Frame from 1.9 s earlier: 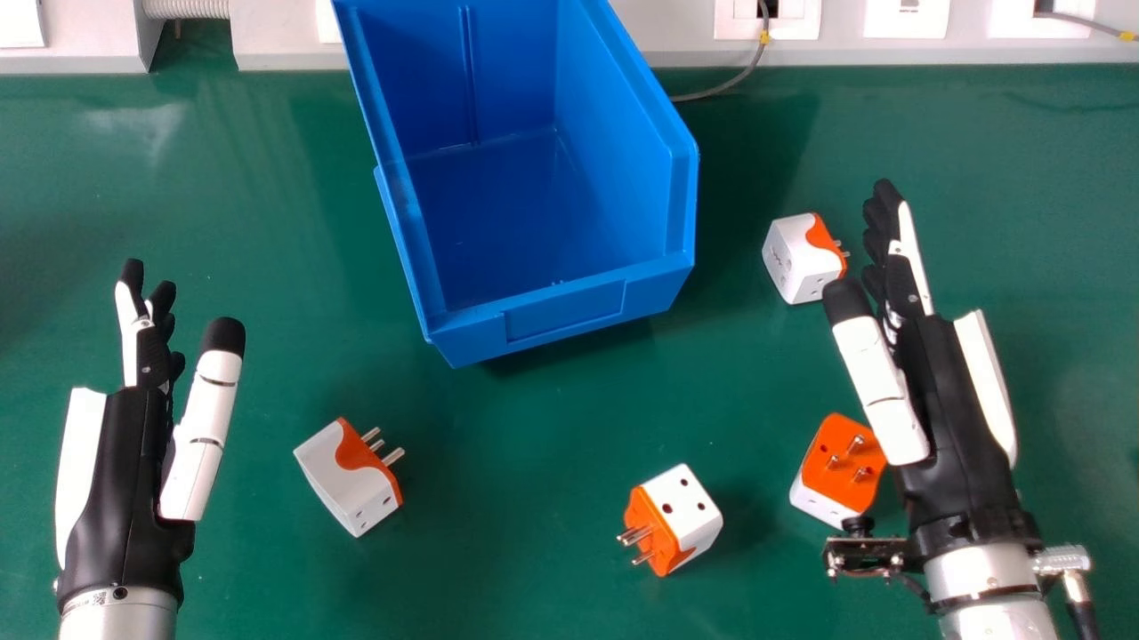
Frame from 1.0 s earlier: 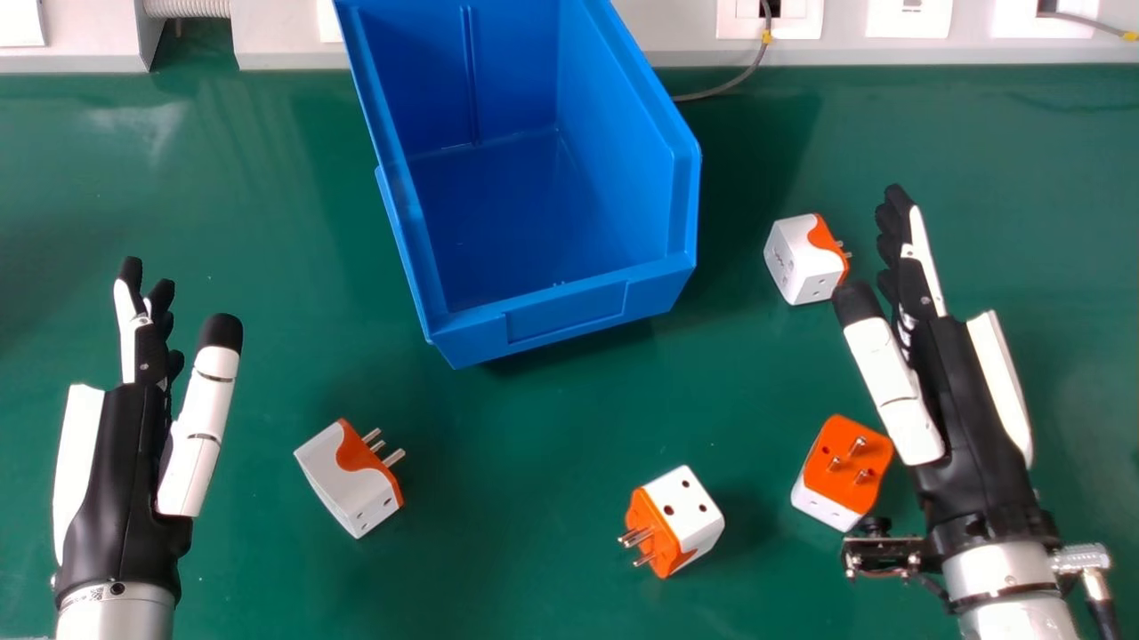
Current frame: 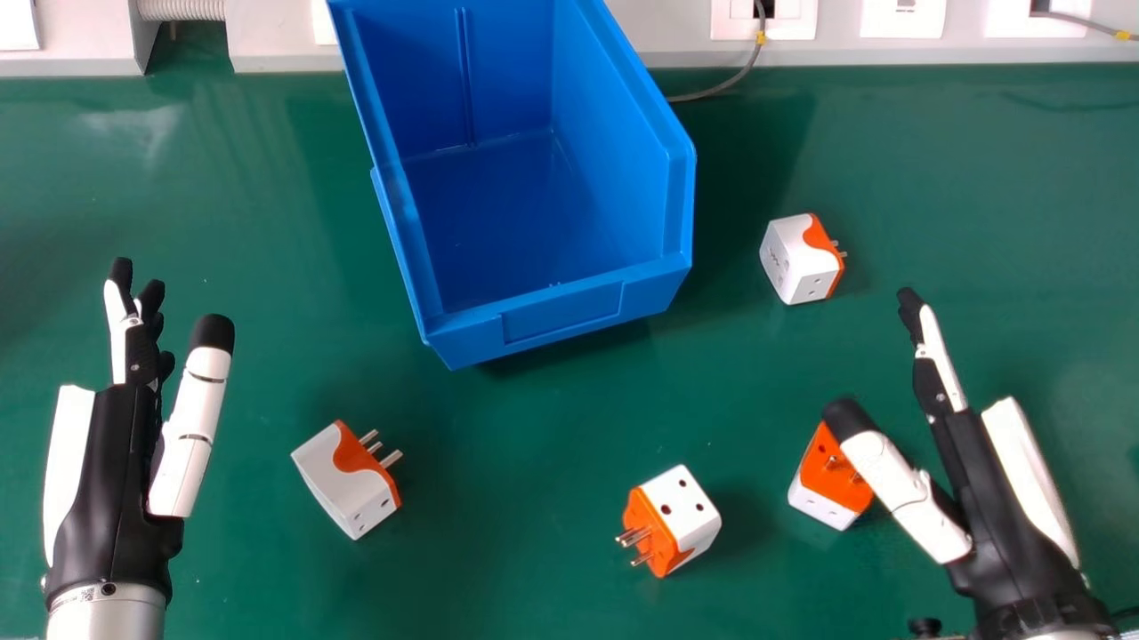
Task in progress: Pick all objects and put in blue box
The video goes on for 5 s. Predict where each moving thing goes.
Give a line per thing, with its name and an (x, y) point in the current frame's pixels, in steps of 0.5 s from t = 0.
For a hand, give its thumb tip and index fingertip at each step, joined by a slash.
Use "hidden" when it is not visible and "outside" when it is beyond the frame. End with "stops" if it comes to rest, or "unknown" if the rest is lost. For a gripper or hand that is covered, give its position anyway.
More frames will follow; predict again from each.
left robot hand: (215, 324)/(123, 263) (217, 324)/(125, 265) (219, 320)/(128, 260) (212, 319)/(120, 258) (205, 317)/(113, 257) (200, 317)/(107, 257) (196, 319)/(104, 259) (194, 316)/(101, 256) stops
right robot hand: (836, 409)/(908, 295) (806, 455)/(883, 336) (767, 475)/(861, 338) (773, 510)/(865, 357) (777, 531)/(863, 364) (779, 530)/(852, 355) (778, 530)/(837, 348) (783, 537)/(826, 356) (826, 569)/(840, 389) (838, 565)/(858, 391) (826, 559)/(840, 399)

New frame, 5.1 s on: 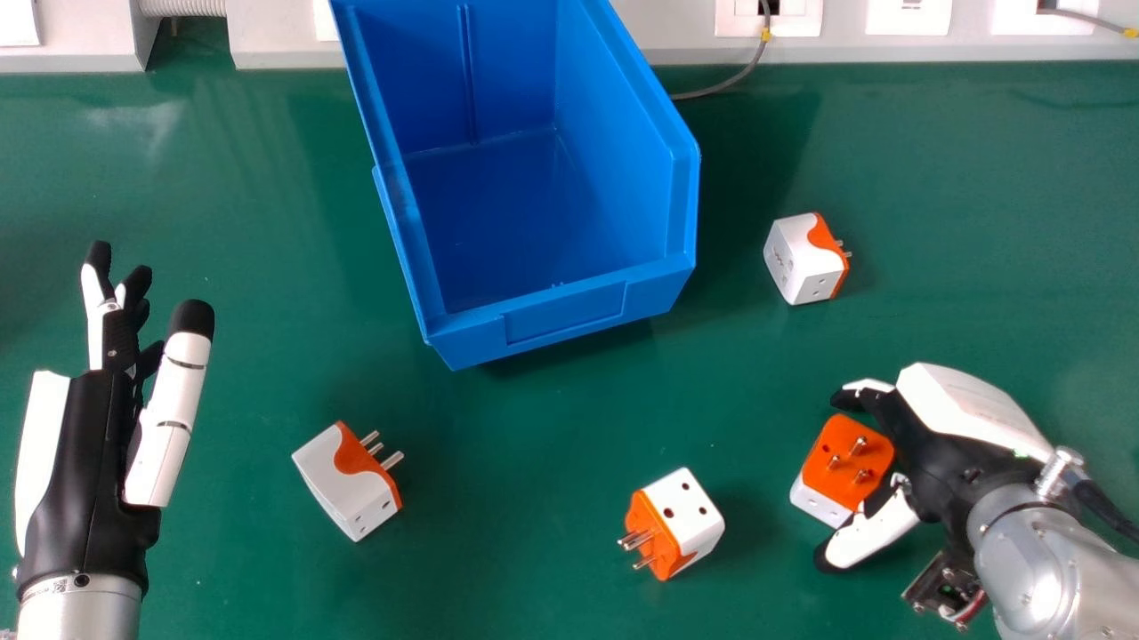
white and orange plug adapter: (840, 471) (840, 471) (838, 443) (829, 441) (829, 441) (818, 404) (807, 367) (738, 318) (624, 259) (539, 176) (460, 104)
left robot hand: (196, 309)/(101, 247) (196, 313)/(100, 252) (199, 313)/(105, 251) (208, 308)/(110, 244) (214, 304)/(116, 238) stops
right robot hand: (824, 558)/(836, 400) (822, 553)/(831, 400) (831, 507)/(845, 389) (829, 505)/(851, 391) (833, 507)/(852, 391) (814, 474)/(841, 352) (796, 441)/(829, 313) (726, 398)/(759, 256) (619, 341)/(646, 193) (537, 254)/(564, 112) (464, 177)/(488, 43)

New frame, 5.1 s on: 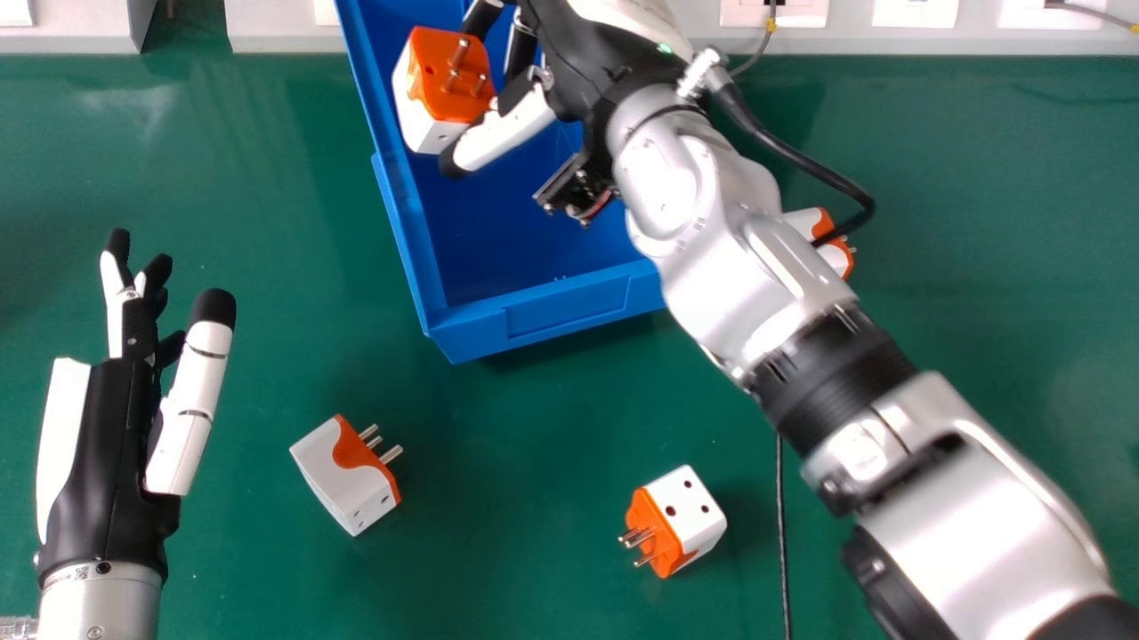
white and orange plug adapter: (443, 91) (440, 103) (450, 110) (461, 116) (488, 159) (537, 232) (557, 240) stops
left robot hand: (217, 299)/(119, 235) (219, 304)/(121, 240) (219, 307)/(118, 243) (219, 310)/(115, 246) (224, 309)/(120, 246) (233, 306)/(127, 244) (238, 302)/(134, 240) (242, 295)/(137, 231) (240, 306)/(139, 249) (224, 295)/(123, 236) (224, 300)/(123, 241)
right robot hand: (448, 164)/(472, 30) (448, 171)/(466, 48) (458, 176)/(476, 54) (468, 182)/(486, 59) (465, 190)/(469, 41) (462, 202)/(442, 11) (454, 173)/(449, 4) (441, 116)/(472, 0) (516, 201)/(569, 0) (710, 274)/(771, 4) (812, 308)/(839, 72)

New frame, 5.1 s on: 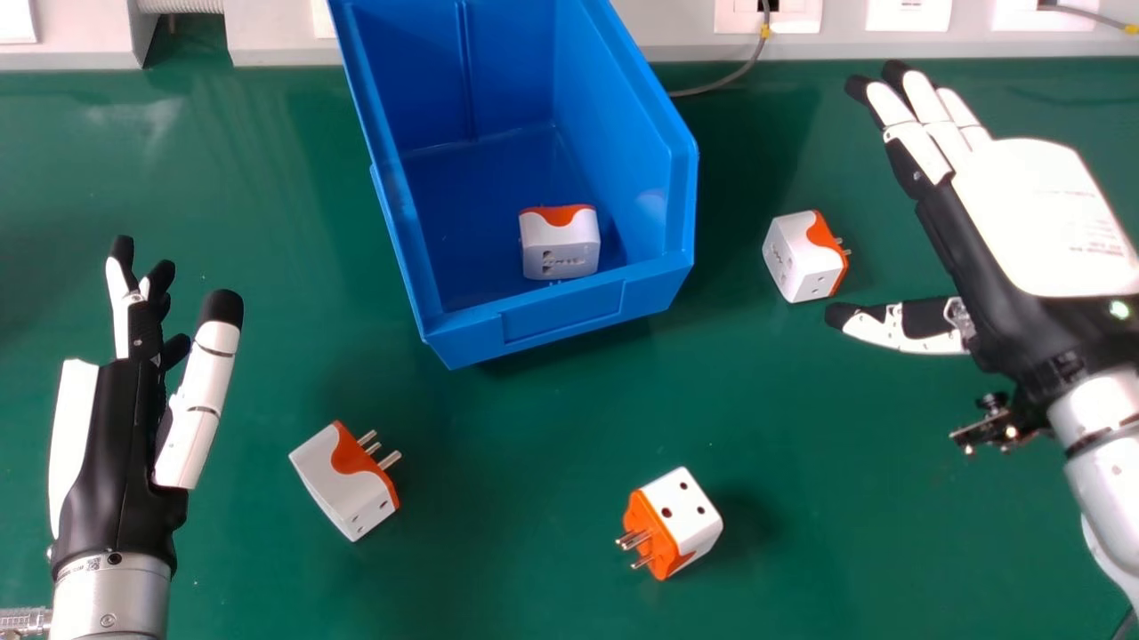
left robot hand: (224, 300)/(123, 242) (224, 297)/(122, 238) (222, 295)/(119, 234) (217, 293)/(114, 233) (201, 292)/(96, 231) (181, 326)/(74, 262) (142, 364)/(32, 302) (140, 370)/(30, 307) (137, 375)/(28, 311) (120, 407)/(29, 351) (100, 446)/(34, 400)
right robot hand: (833, 315)/(852, 85) (837, 308)/(816, 122) (827, 314)/(785, 153) (830, 313)/(774, 167) (813, 313)/(756, 174) (807, 323)/(747, 187) (810, 331)/(746, 199) (819, 330)/(757, 197) (828, 329)/(769, 196) (823, 340)/(764, 210) (819, 357)/(758, 233)

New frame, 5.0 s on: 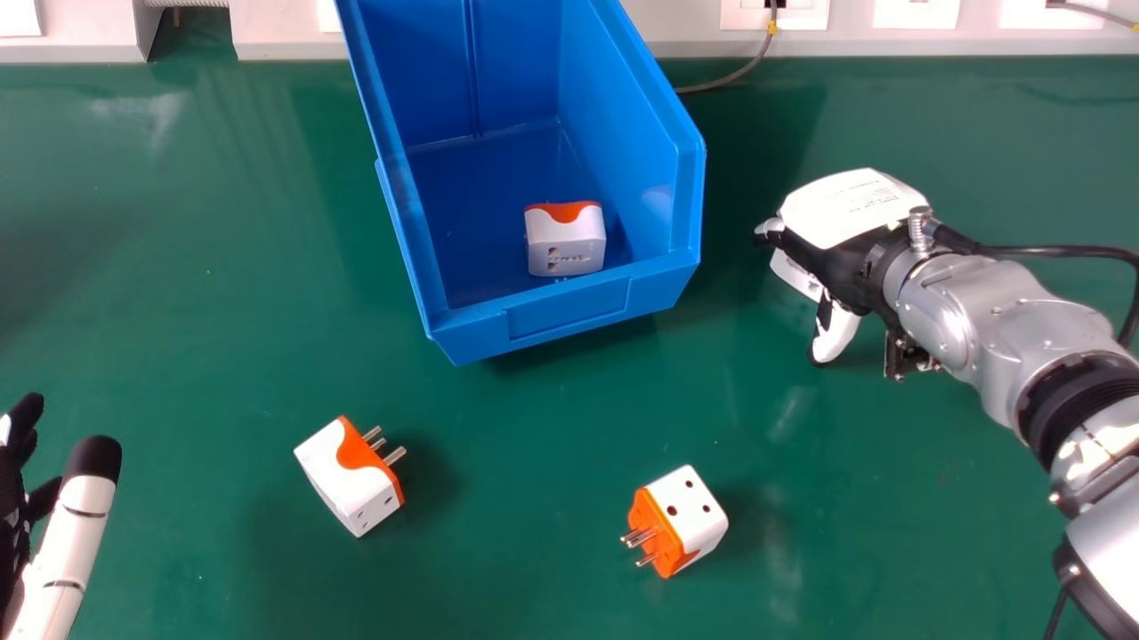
white and orange plug adapter: (815, 261) (820, 265) (829, 272) (831, 274) (835, 278) (840, 287) (852, 305) (863, 317) stops
left robot hand: (100, 446)/(34, 400) (85, 460)/(27, 416) (90, 456)/(30, 409) (91, 455)/(30, 407) (67, 468)/(16, 422) (39, 483)/(0, 438) (31, 487)/(0, 443) (37, 487)/(0, 443) (48, 476)/(2, 431) (67, 456)/(11, 407) (85, 435)/(21, 382)
right robot hand: (819, 357)/(758, 233) (820, 357)/(763, 245) (838, 354)/(781, 241) (851, 348)/(800, 231) (847, 348)/(799, 243) (839, 348)/(795, 262) (836, 347)/(803, 274) (837, 351)/(810, 278) (823, 336)/(818, 262) (812, 329)/(839, 233) (801, 321)/(861, 203)

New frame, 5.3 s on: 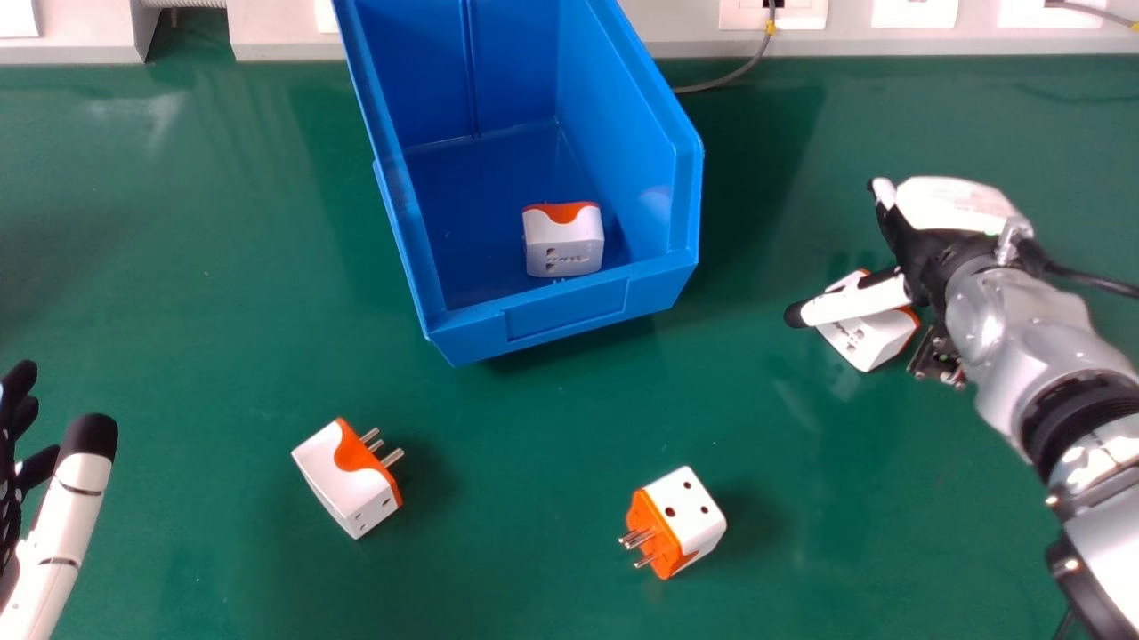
left robot hand: (96, 423)/(27, 368) (88, 435)/(19, 379) (80, 435)/(10, 378) (77, 432)/(5, 375) (73, 428)/(7, 370) (69, 428)/(5, 372) (72, 424)/(7, 366) (75, 420)/(8, 360) (78, 416)/(9, 354) (124, 403)/(16, 334) (151, 395)/(20, 322)
right robot hand: (794, 316)/(874, 185) (778, 325)/(870, 215) (785, 331)/(873, 222) (797, 348)/(874, 231) (806, 350)/(879, 236) (824, 359)/(852, 254) (825, 353)/(856, 263) (826, 346)/(860, 272) (828, 340)/(863, 281) (816, 308)/(851, 252) (810, 290)/(844, 235)

